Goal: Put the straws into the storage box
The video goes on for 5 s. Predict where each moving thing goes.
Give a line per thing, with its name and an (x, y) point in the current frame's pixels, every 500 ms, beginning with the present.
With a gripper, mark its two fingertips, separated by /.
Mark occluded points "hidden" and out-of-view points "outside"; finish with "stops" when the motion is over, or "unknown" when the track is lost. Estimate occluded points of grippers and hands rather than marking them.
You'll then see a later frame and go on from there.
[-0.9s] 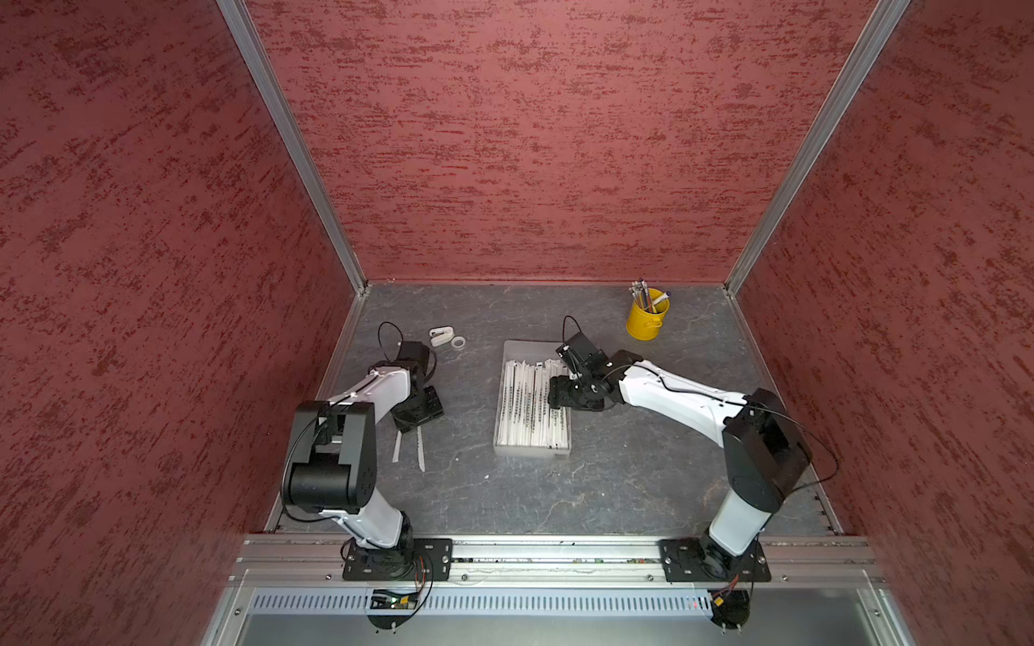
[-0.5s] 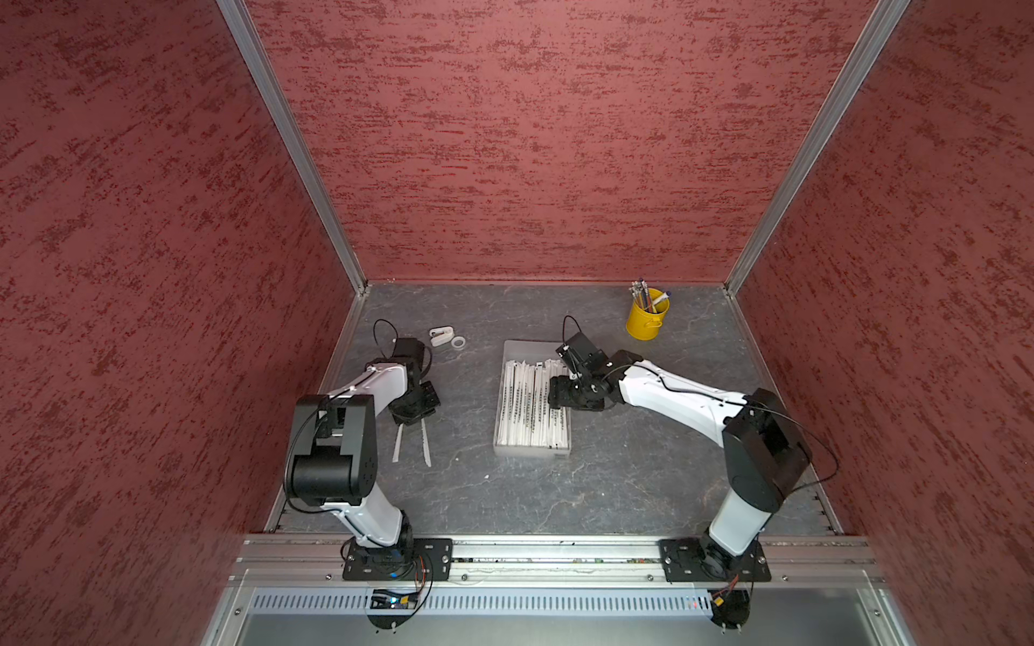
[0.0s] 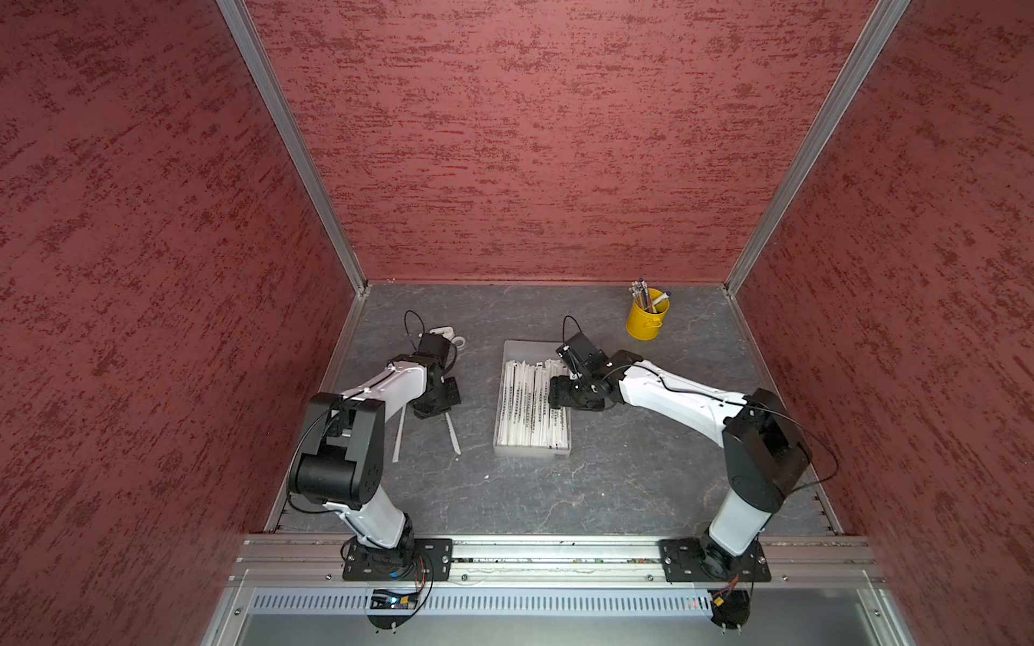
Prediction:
white wrapped straw: (451, 430) (525, 404) (537, 413) stops
white wrapped straw: (399, 434) (399, 434) (399, 434) (399, 434) (399, 434) (399, 434) (399, 434) (415, 428) (500, 400) (522, 407) (523, 410)
robot's left gripper: (444, 408)/(446, 407) (522, 372)/(523, 372) (550, 405)/(552, 405) (513, 385)/(538, 384) (400, 404)/(430, 394) (399, 410)/(417, 404) (399, 414)/(409, 411) (412, 407)/(414, 407) (493, 358)/(494, 358) (523, 390)/(524, 391) (513, 397)/(524, 399)
robot's right gripper: (551, 400)/(578, 401) (563, 389)/(590, 393) (572, 391)/(599, 396) (571, 393)/(598, 397) (560, 395)/(587, 398) (559, 394)/(586, 398) (559, 394)/(586, 398) (561, 394)/(587, 398) (567, 393)/(594, 397) stops

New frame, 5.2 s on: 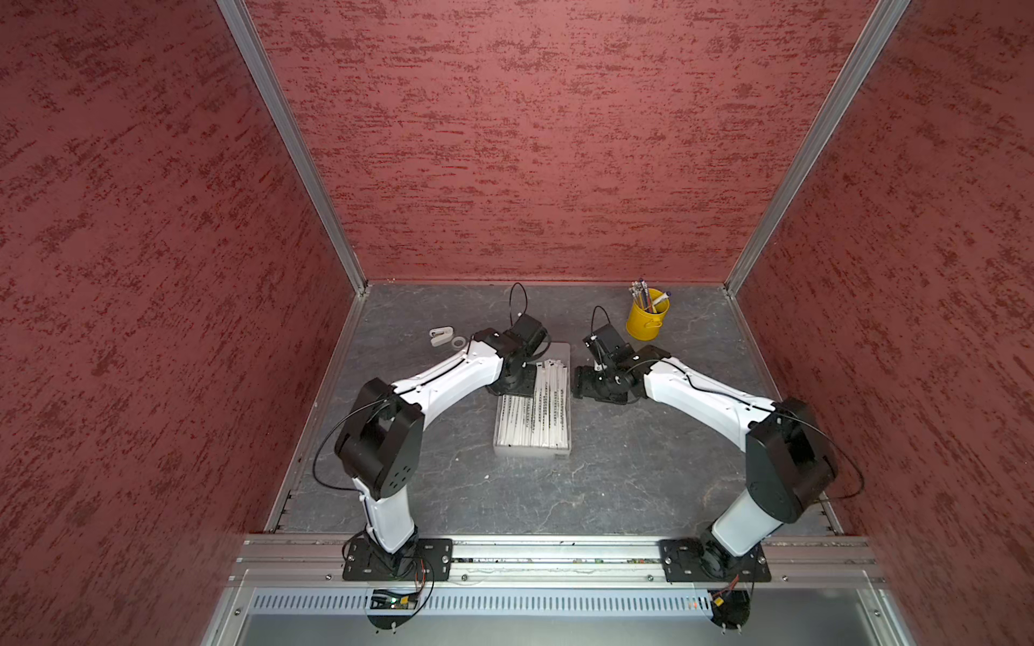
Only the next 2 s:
robot's left gripper: (504, 386)/(527, 389) (427, 353)/(470, 356) (396, 376)/(435, 371) (406, 364)/(443, 363) (407, 360)/(444, 358)
robot's right gripper: (574, 389)/(602, 393) (627, 340)/(669, 337) (671, 358)/(712, 364) (662, 362)/(700, 366) (661, 359)/(698, 362)

